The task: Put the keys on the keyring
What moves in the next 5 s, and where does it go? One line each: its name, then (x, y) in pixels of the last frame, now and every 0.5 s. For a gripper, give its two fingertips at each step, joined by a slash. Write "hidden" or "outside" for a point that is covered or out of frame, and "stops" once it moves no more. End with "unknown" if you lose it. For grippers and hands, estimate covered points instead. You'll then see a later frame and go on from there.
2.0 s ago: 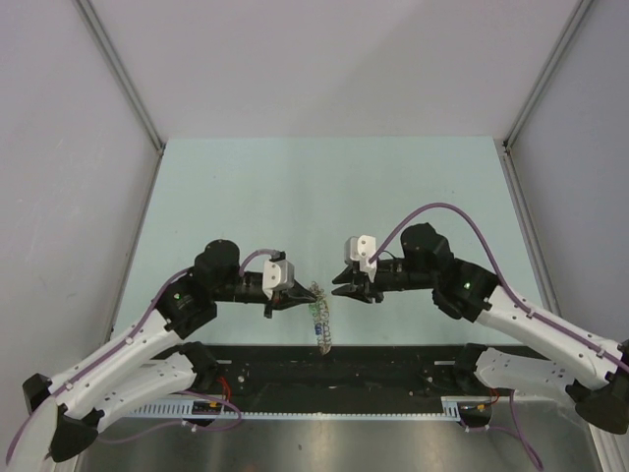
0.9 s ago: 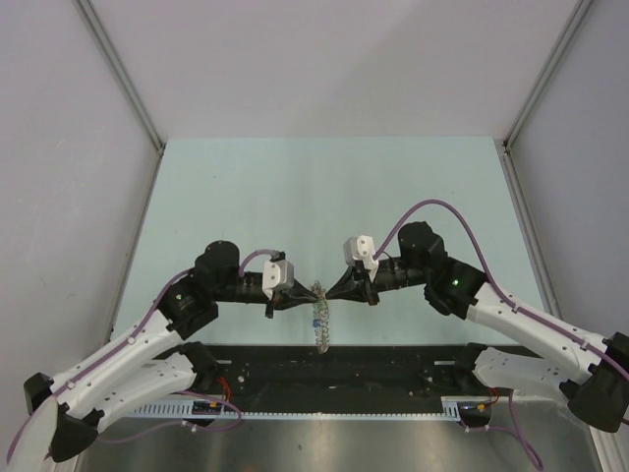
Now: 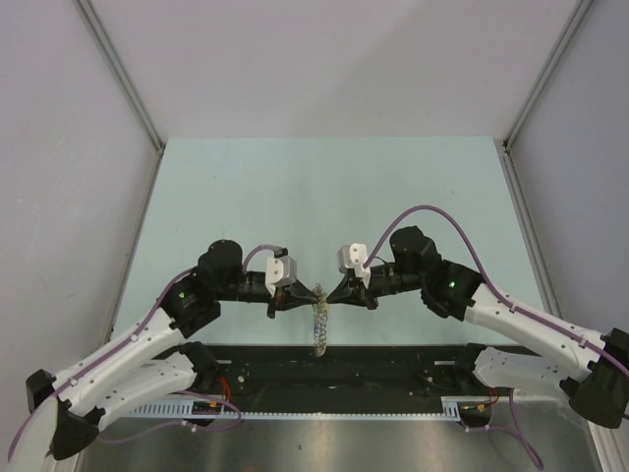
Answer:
large metal keyring disc: (320, 321) (321, 316) (321, 315) (321, 315) (321, 313) (321, 312) (321, 311) (318, 307) (327, 314) (317, 320) (314, 323)
blue-tagged key: (317, 325) (319, 321) (319, 321) (319, 320) (319, 319) (319, 318) (319, 317) (317, 311) (314, 320) (312, 317) (320, 322)
robot's left gripper: (319, 300)/(319, 300) (320, 295)/(320, 295) (320, 295)/(320, 295) (321, 293)/(321, 293) (321, 293)/(321, 293) (322, 291)/(322, 291) (320, 284)/(320, 284) (314, 279)/(314, 279) (306, 269)/(309, 274) (310, 272)/(316, 291) (322, 290)/(321, 302)

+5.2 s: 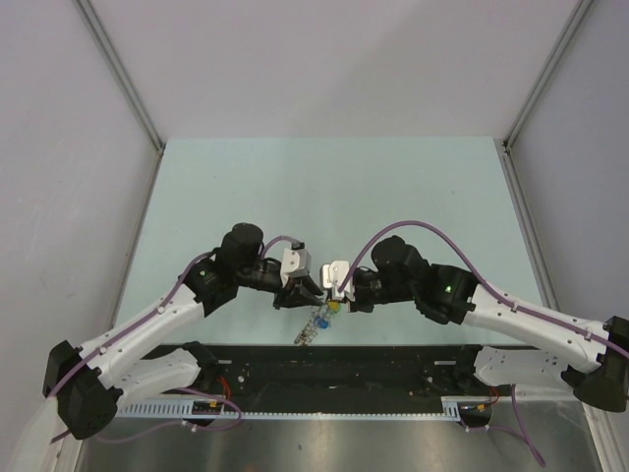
large metal keyring disc: (313, 324) (323, 319) (320, 306) (319, 299) (320, 298) (321, 301) (319, 299) (319, 303) (320, 310) (320, 317) (326, 323)
blue-tagged key: (322, 324) (316, 317) (318, 306) (317, 302) (317, 305) (316, 310) (314, 308) (317, 311) (322, 317) (327, 324) (327, 325)
yellow-tagged key: (333, 306) (331, 301) (323, 290) (323, 287) (322, 288) (321, 288) (321, 287) (325, 291) (331, 298) (337, 306) (339, 306)
green-tagged key: (327, 313) (325, 307) (320, 290) (315, 289) (312, 291) (312, 293) (312, 292) (320, 296) (332, 303) (344, 311) (344, 309)
robot's left gripper: (323, 295)/(322, 303) (322, 295)/(322, 295) (316, 281)/(316, 281) (316, 274)/(316, 274) (315, 274)/(315, 274) (315, 274)/(315, 274) (315, 274)/(315, 274) (314, 273)/(315, 275) (314, 264)/(320, 283) (326, 292)/(325, 306) (331, 297)/(330, 302)
robot's right gripper: (327, 298)/(327, 298) (329, 294)/(329, 294) (327, 289)/(327, 289) (328, 287)/(329, 282) (321, 283)/(326, 269) (323, 272)/(330, 263) (322, 276)/(325, 272) (322, 280)/(322, 280) (334, 292)/(334, 292) (332, 296)/(332, 296) (332, 298)/(332, 298)

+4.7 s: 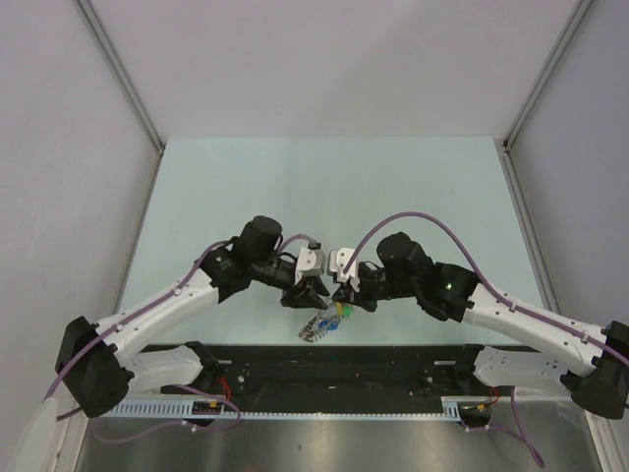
large metal keyring disc: (321, 321) (329, 324) (334, 319) (333, 314) (330, 306) (330, 302) (337, 317) (342, 329) (339, 319) (360, 275) (379, 248)
blue-tagged key: (328, 324) (326, 325) (325, 323) (324, 322) (326, 315) (328, 306) (323, 308) (318, 310) (322, 301) (353, 262) (374, 237)
yellow-tagged key: (338, 308) (340, 305) (339, 299) (337, 296) (334, 293) (337, 293) (365, 308) (387, 321) (384, 321) (383, 298) (385, 280)
green-tagged key: (346, 312) (343, 306) (337, 302) (331, 299) (331, 289) (332, 281) (328, 287) (325, 292) (328, 282) (359, 245) (381, 221)
black-tagged key: hidden hidden hidden hidden hidden hidden hidden (362, 296) hidden hidden (415, 239)
robot's left gripper: (329, 296)/(327, 307) (331, 299)/(331, 301) (334, 296)/(334, 296) (330, 286)/(330, 286) (330, 277)/(330, 277) (323, 271)/(325, 276) (285, 240)/(308, 262) (245, 234)/(278, 249) (229, 238)/(264, 249) (214, 235)/(250, 241) (184, 238)/(221, 233)
robot's right gripper: (332, 298)/(332, 298) (332, 298)/(332, 298) (337, 293)/(337, 293) (342, 289)/(342, 289) (333, 291)/(333, 291) (334, 284)/(334, 284) (347, 249)/(347, 249) (350, 297)/(361, 286) (352, 312)/(363, 302) (376, 259)/(384, 257) (415, 206)/(446, 213)

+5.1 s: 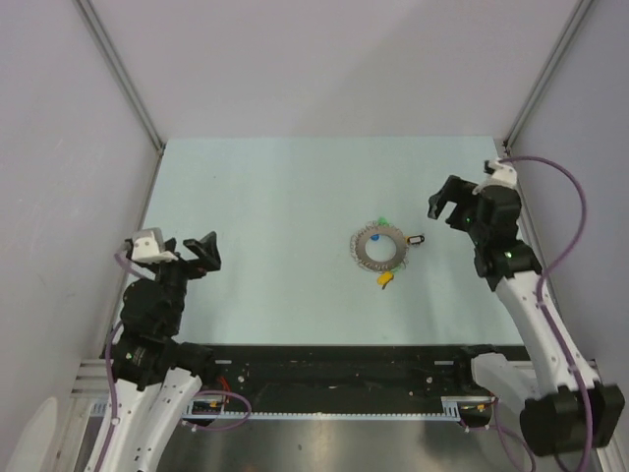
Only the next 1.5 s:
robot's left gripper: (174, 238)/(211, 231) (149, 244)/(185, 235) stops
robot's right gripper: (432, 198)/(465, 207) (489, 218)/(526, 231) (500, 228)/(536, 245) (501, 228)/(537, 245)

